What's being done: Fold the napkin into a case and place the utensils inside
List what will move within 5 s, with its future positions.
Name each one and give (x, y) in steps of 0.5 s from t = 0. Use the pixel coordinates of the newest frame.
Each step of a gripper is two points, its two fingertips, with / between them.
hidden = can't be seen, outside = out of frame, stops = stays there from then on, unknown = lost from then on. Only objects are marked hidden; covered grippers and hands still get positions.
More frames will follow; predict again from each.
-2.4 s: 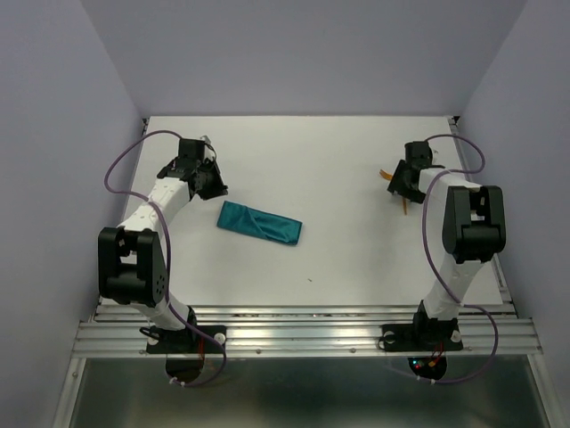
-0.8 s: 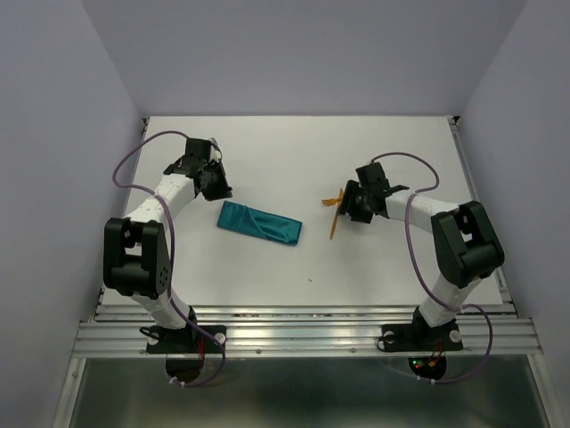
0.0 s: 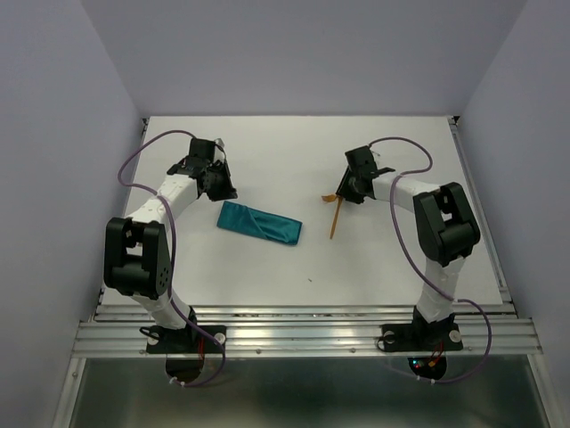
orange plastic fork: (344, 193) (344, 181) (342, 173) (342, 172) (341, 168) (340, 164) (330, 171) (316, 182) stops
robot's left gripper: (236, 196)/(236, 196) (237, 196)/(237, 196) (237, 196)/(237, 196) (237, 196)/(237, 196) (237, 196)/(237, 196) (237, 196)/(237, 196) (238, 198)/(238, 198) (238, 197)/(238, 197) (239, 197)/(239, 197) (237, 197)/(237, 197) (230, 207)/(230, 207)
robot's right gripper: (340, 193)/(348, 196) (340, 179)/(350, 183) (337, 173)/(350, 177) (337, 171)/(351, 176) (336, 167)/(349, 172) (334, 160)/(348, 165) (337, 161)/(339, 161) (315, 180)/(319, 178) (314, 195)/(322, 189) (315, 191)/(322, 185) (312, 183)/(314, 181)

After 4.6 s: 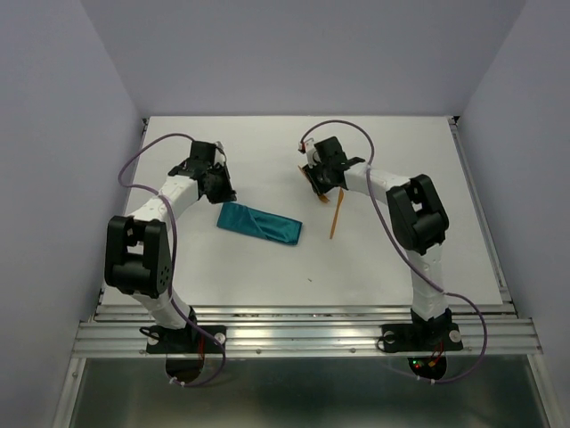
teal folded napkin: (259, 223) (260, 223) (263, 224) (273, 231) stops
orange plastic fork: (313, 184) (314, 184) (312, 187) (293, 208) (298, 222) (295, 224) (289, 224) (282, 224) (278, 224) stops
robot's left gripper: (234, 198)/(234, 198) (231, 207)/(231, 207) (235, 207)/(235, 207) (242, 211)/(242, 211) (229, 207)/(229, 207) (234, 212)/(234, 212) stops
robot's right gripper: (314, 188)/(320, 184) (313, 182)/(313, 182) (309, 184)/(310, 183) (291, 207)/(292, 205) (297, 223)/(298, 222) (295, 228)/(295, 226) (284, 226)/(285, 224) (276, 225)/(277, 224) (273, 224)/(273, 223) (271, 225)/(274, 218) (275, 215)/(280, 205)

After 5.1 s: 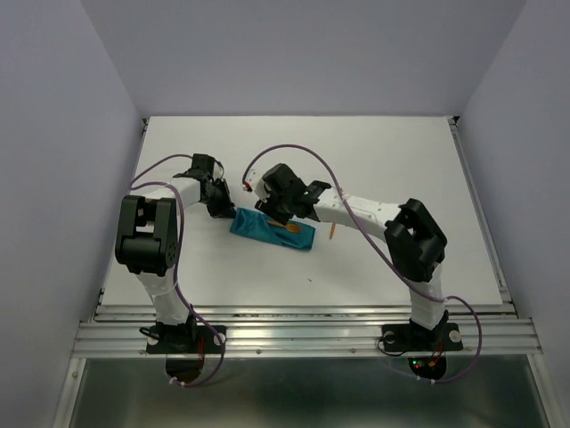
orange plastic knife: (337, 213) (337, 213) (334, 213) (327, 206) (319, 195) (322, 191) (325, 187) (323, 181) (319, 174) (327, 196) (333, 212)
robot's right gripper: (277, 213)/(283, 200) (332, 191)/(353, 187) (329, 224)/(345, 224) (319, 208)/(327, 208) (304, 184)/(317, 185) (302, 199)/(314, 198) (319, 197)/(336, 197) (311, 176)/(331, 176) (313, 172)/(320, 171) (323, 196)/(324, 195) (330, 216)/(337, 213)

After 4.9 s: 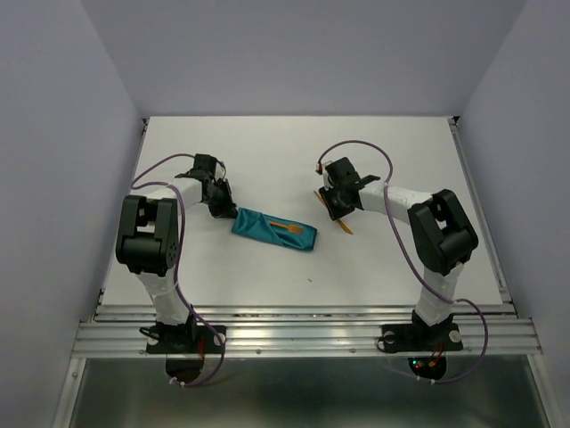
orange plastic knife: (333, 212) (331, 212) (333, 211) (320, 219) (305, 228) (299, 231) (292, 235) (284, 237) stops
robot's right gripper: (331, 216)/(337, 213) (329, 214)/(331, 212) (334, 213)/(334, 213) (327, 212)/(327, 212) (308, 233)/(308, 233) (307, 240)/(307, 240) (293, 233)/(293, 233) (282, 236)/(282, 236) (279, 235)/(279, 235) (278, 233)/(280, 227) (286, 231)/(294, 218)

